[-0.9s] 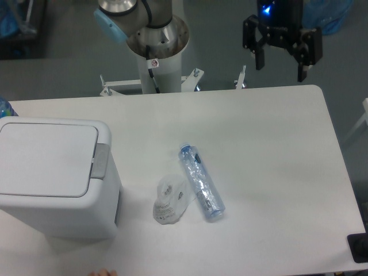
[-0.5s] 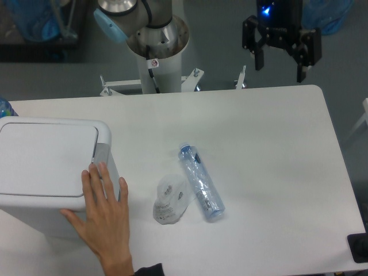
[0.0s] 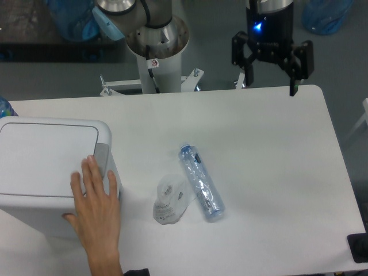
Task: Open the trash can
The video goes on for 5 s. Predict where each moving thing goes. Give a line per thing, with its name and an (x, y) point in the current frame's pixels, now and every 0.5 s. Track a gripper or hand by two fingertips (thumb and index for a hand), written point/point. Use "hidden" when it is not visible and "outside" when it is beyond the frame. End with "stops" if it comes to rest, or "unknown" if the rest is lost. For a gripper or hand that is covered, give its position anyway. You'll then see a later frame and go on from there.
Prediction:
human hand: (63, 216)/(75, 172) (36, 231)/(51, 208) outside outside outside outside outside outside outside outside outside
gripper: (291, 94)/(249, 84) (282, 104)/(239, 96) (282, 104)/(239, 97) (249, 137)/(204, 137) (205, 150)/(159, 152) (167, 160)/(121, 159) (155, 164)/(110, 162) (147, 166)/(103, 163) stops

